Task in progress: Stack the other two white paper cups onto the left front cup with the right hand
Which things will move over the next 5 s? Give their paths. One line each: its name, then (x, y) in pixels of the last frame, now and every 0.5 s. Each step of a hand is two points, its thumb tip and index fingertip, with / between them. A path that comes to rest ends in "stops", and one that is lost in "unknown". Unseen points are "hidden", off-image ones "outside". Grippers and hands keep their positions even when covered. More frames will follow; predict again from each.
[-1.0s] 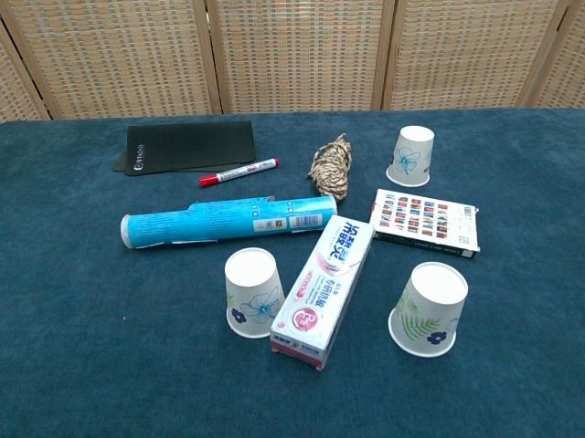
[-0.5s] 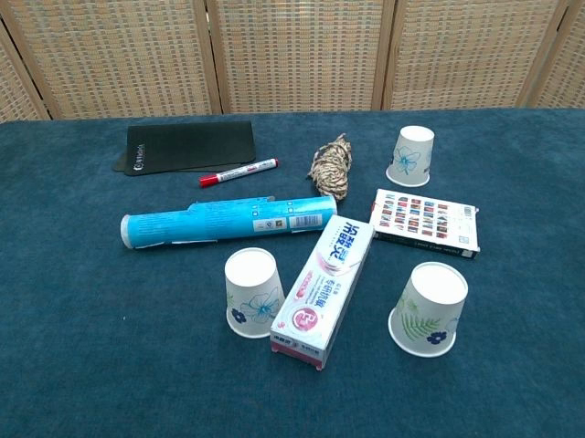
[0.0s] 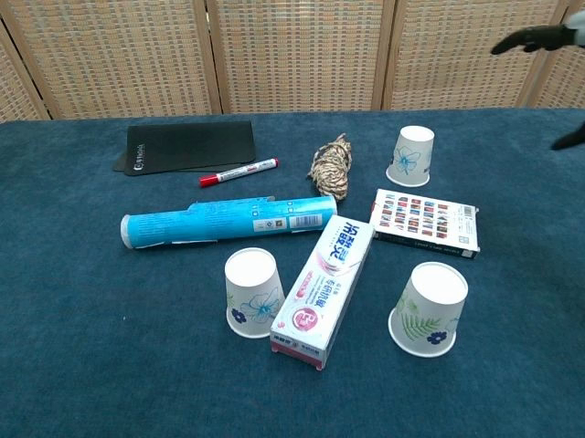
white paper cup with blue flower: (410, 157) (410, 157) (410, 157) (409, 153) (363, 132) (290, 164) (245, 220) (239, 242) (245, 270) (249, 277) (249, 278)
silver robot hand with black fingers: (553, 148)/(492, 52) (446, 128)/(409, 60) (419, 161)/(395, 114) (407, 151)/(397, 133) (365, 129)/(347, 113) (297, 166)/(261, 144) (251, 225)/(210, 203) (244, 250)/(203, 229) (284, 283)/(183, 215) (365, 249)/(255, 166) (481, 297)/(359, 202)

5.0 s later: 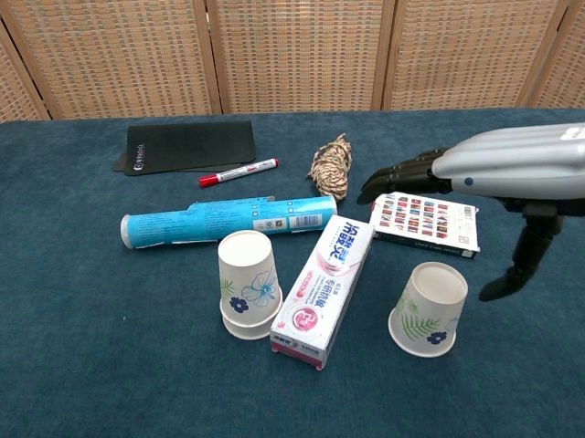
white paper cup with green fern: (429, 309) (429, 309) (428, 307) (412, 283) (348, 209) (290, 209) (257, 222) (245, 255) (247, 276) stops
silver robot hand with black fingers: (481, 297)/(359, 202) (496, 341)/(390, 263) (480, 329)/(406, 272) (440, 291)/(399, 247) (378, 214)/(335, 161) (315, 213)/(271, 158) (275, 225)/(238, 174) (282, 250)/(210, 177) (315, 240)/(225, 153) (454, 180)/(370, 76) outside

